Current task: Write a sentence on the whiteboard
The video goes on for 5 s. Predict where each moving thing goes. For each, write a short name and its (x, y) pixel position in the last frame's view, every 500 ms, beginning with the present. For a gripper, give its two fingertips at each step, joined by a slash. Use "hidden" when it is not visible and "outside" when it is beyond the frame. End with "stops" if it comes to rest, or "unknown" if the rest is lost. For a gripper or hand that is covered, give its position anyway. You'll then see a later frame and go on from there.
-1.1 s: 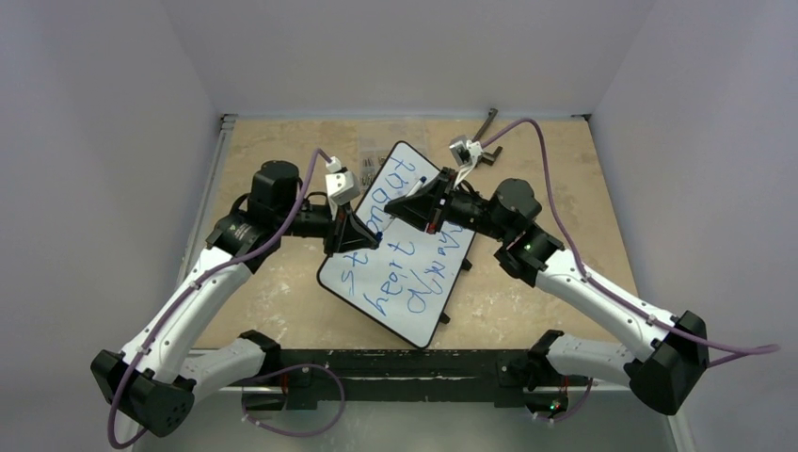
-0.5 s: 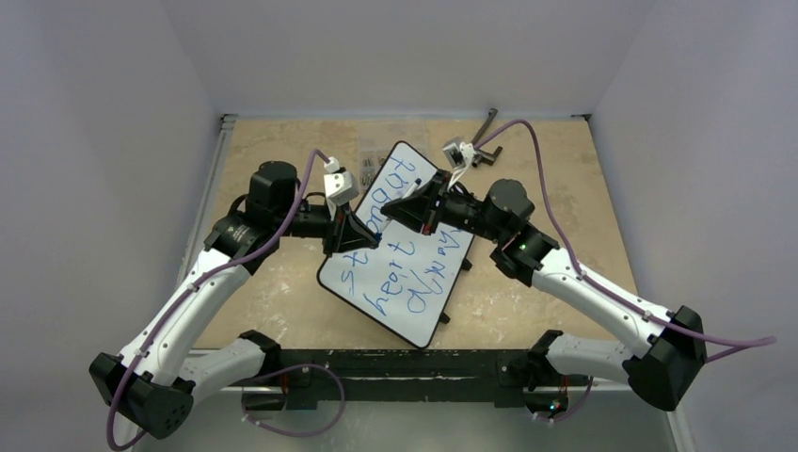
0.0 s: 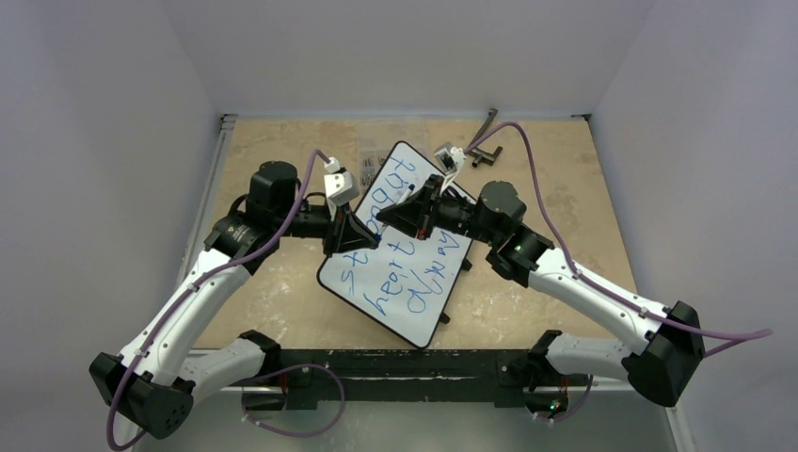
white marker pen: (395, 210) (388, 216) (384, 215) (381, 215) (378, 211) (375, 205) (376, 203) (382, 205) (429, 217) (477, 228) (491, 243)
blue marker cap: (377, 238) (375, 240) (372, 239) (369, 239) (366, 235) (367, 228) (369, 226) (376, 227) (424, 236) (473, 245) (487, 259)
robot's left gripper: (377, 239)/(377, 241) (375, 243)/(376, 244) (374, 243)/(374, 245) (369, 241)/(370, 242) (366, 235)/(367, 236) (370, 227)/(371, 228) (370, 220)/(374, 230) (365, 204)/(378, 232) (351, 183)/(374, 215) (336, 175)/(365, 202) (319, 169)/(353, 192)
robot's right gripper: (378, 214)/(379, 213) (371, 222)/(373, 220) (368, 224)/(370, 222) (364, 221)/(366, 220) (362, 216)/(365, 216) (357, 207)/(360, 205) (355, 204)/(358, 203) (368, 202)/(371, 201) (431, 196)/(434, 196) (482, 222)/(486, 222) (494, 240)/(497, 241)

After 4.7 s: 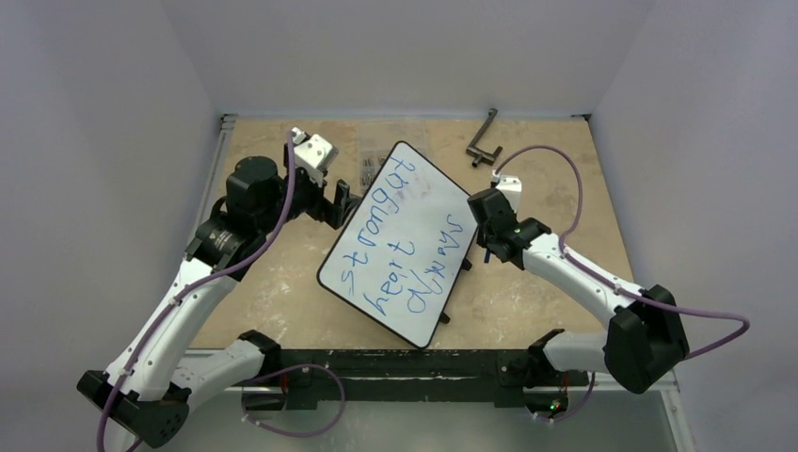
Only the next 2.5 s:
robot's left gripper: (328, 171)/(360, 196) (316, 170)/(350, 193) (313, 170)/(348, 192) (308, 169)/(347, 192) stops
robot's right gripper: (490, 233)/(493, 233) (491, 241)/(494, 242) (484, 237)/(504, 243) (477, 216)/(514, 224) (458, 212)/(489, 205) (457, 238)/(482, 224)

